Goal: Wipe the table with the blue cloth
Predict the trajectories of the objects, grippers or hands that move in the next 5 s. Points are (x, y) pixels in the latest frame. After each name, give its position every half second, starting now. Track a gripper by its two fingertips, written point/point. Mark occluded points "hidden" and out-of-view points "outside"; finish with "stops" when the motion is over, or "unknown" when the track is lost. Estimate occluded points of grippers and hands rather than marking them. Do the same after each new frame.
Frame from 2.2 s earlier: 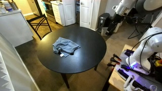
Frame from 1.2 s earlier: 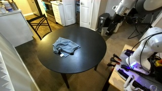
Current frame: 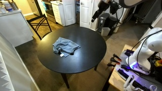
gripper: (96, 18)/(92, 22) (88, 26)/(84, 29) (88, 32)/(84, 35) (87, 32)/(83, 35) (79, 39)/(74, 43) (74, 44)/(69, 48) (71, 45)/(67, 48) (71, 47)/(66, 50) (71, 46)/(67, 49) (73, 45)/(69, 48) (74, 46)/(69, 50)

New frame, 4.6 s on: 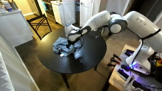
blue cloth: (65, 47) (66, 47) (66, 47) (67, 47) (70, 46) (77, 45) (83, 44) (84, 45) (83, 44) (83, 44) (82, 43)
gripper: (74, 46)/(69, 49) (74, 46)/(69, 50) (75, 48)/(71, 51) (75, 49)/(73, 51) (78, 47)/(78, 47) (84, 43)/(83, 43) (92, 42)/(91, 43) (91, 44)/(89, 47) (88, 44)/(84, 48) (86, 44)/(83, 47) (84, 46)/(83, 47)

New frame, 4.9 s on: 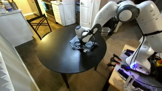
blue cloth: (82, 43) (81, 44) (79, 45) (74, 49) (71, 53) (69, 54) (71, 49) (75, 44) (80, 39) (84, 37) (85, 38)
gripper: (85, 45)/(83, 47) (83, 46)/(83, 46) (80, 48)/(80, 49) (76, 52)/(76, 52) (73, 55)/(73, 56) (72, 57)/(72, 57) (74, 51)/(74, 52) (78, 45)/(77, 46) (82, 41)/(81, 41) (85, 40)/(85, 40) (86, 40)/(86, 40)

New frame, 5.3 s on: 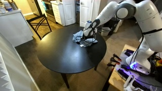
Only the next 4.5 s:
blue cloth: (84, 39) (77, 45) (73, 50) (70, 54) (68, 56) (70, 51) (72, 49) stops
gripper: (84, 42)/(83, 42) (77, 48)/(77, 48) (74, 53)/(73, 53) (72, 58)/(72, 58) (72, 59)/(71, 59) (74, 53)/(74, 54) (76, 50)/(75, 51) (78, 50)/(76, 52) (80, 49)/(76, 53) (82, 47)/(77, 51)

